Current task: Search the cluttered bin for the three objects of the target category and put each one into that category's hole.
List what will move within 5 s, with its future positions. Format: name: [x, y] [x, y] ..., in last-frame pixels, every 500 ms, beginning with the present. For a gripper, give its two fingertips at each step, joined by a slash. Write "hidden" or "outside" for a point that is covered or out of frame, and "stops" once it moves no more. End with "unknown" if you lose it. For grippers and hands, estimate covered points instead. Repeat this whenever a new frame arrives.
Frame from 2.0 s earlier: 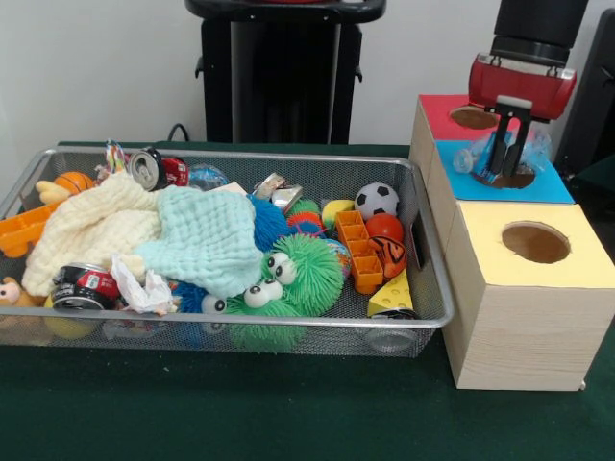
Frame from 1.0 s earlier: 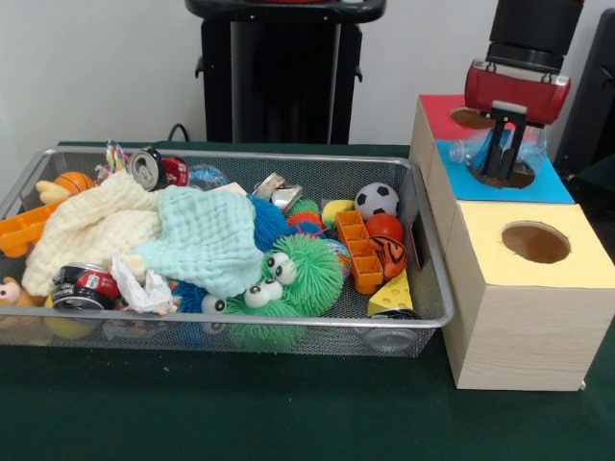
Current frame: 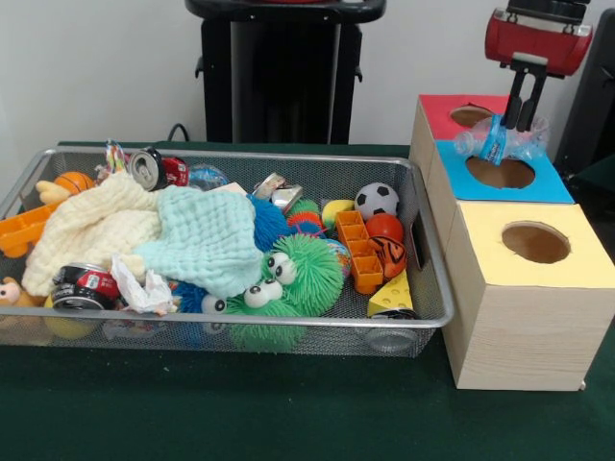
gripper: [508, 126]/[508, 126] [507, 117]/[507, 117] [507, 97]/[507, 97] [518, 89]/[518, 89] [518, 90]/[518, 90] [508, 91]/[508, 91] [501, 94]/[501, 94] [500, 97]/[500, 97] [500, 102]/[500, 102] [507, 109]/[507, 109] [505, 120]/[505, 120]

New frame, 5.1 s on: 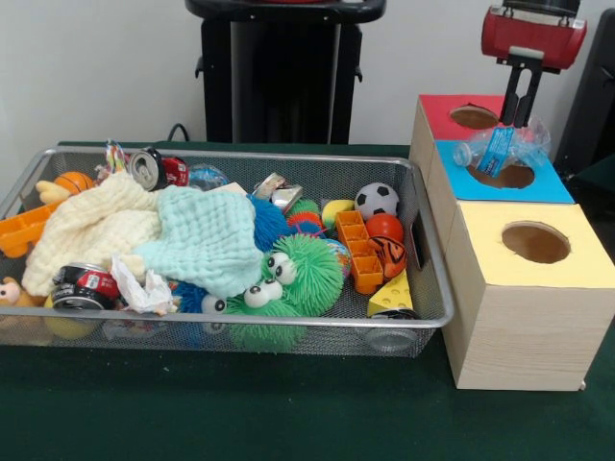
gripper: [506, 121]/[506, 121] [503, 124]/[503, 124] [501, 127]/[501, 127] [500, 131]/[500, 131] [502, 139]/[502, 139] [503, 149]/[503, 149] [505, 153]/[505, 153] [507, 152]/[507, 152] [513, 146]/[513, 146] [518, 128]/[518, 128] [513, 119]/[513, 119]

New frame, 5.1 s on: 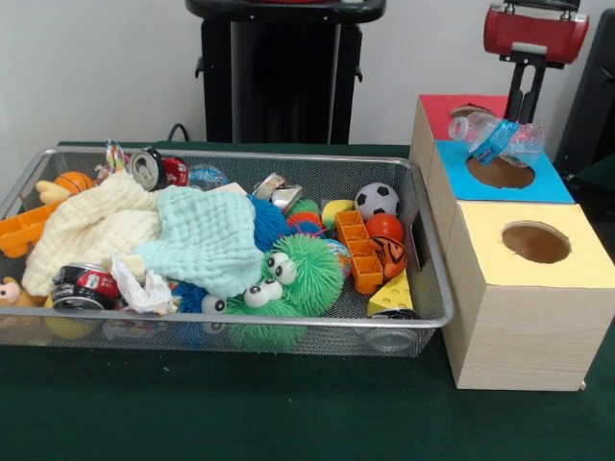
clear plastic bottle with blue label: [499, 138] [494, 145] [493, 148] [493, 148] [493, 148] [493, 148] [494, 149] [495, 150] [496, 151] [493, 150] [490, 148]
gripper: [510, 118]/[510, 118] [506, 112]/[506, 112] [504, 104]/[504, 104] [502, 104]/[502, 104] [495, 108]/[495, 108] [496, 112]/[496, 112] [498, 119]/[498, 119] [503, 125]/[503, 125] [511, 129]/[511, 129] [505, 128]/[505, 128] [500, 123]/[500, 123]

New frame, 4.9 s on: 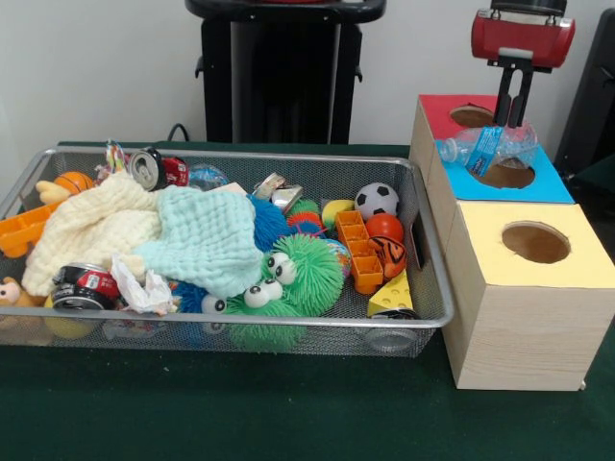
gripper: [500, 123]/[500, 123] [500, 123]/[500, 123] [498, 124]/[498, 124] [500, 126]/[500, 126] [502, 129]/[502, 129] [507, 137]/[507, 137] [509, 143]/[509, 143] [510, 142]/[510, 142] [507, 134]/[507, 134] [497, 112]/[497, 112] [488, 104]/[488, 104]

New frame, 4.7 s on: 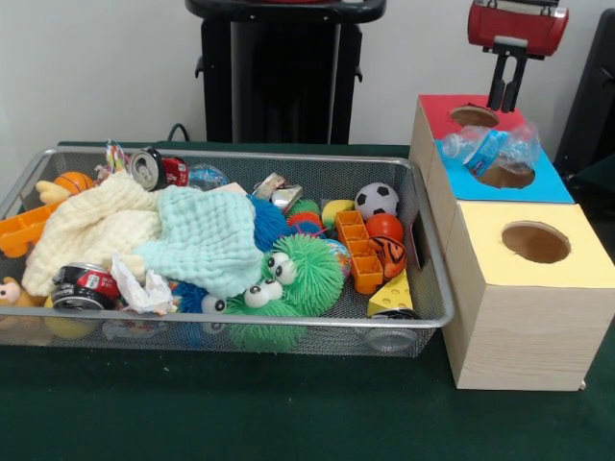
gripper: [493, 108]/[493, 108] [488, 104]/[488, 104] [488, 104]/[488, 104] [490, 104]/[490, 104] [505, 104]/[505, 104] [514, 106]/[514, 106] [503, 110]/[503, 110] [486, 115]/[486, 115] [485, 115]/[485, 115] [504, 112]/[504, 112] [520, 109]/[520, 109]

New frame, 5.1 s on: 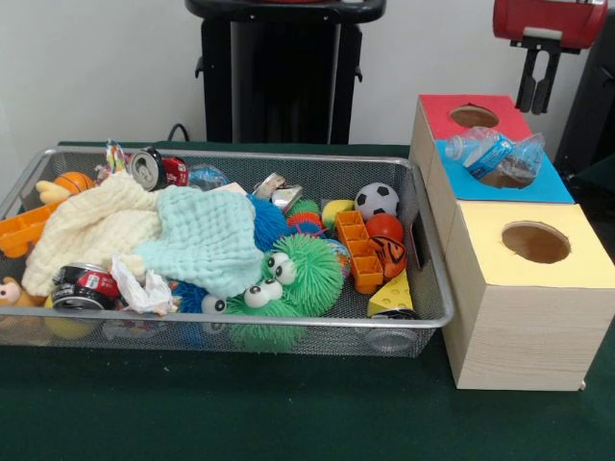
gripper: [523, 109]/[523, 109] [518, 109]/[518, 109] [526, 107]/[526, 107] [530, 115]/[530, 115] [523, 123]/[523, 123] [523, 123]/[523, 123] [523, 124]/[523, 124] [526, 126]/[526, 126] [522, 135]/[522, 135] [518, 140]/[518, 140] [520, 141]/[520, 141]

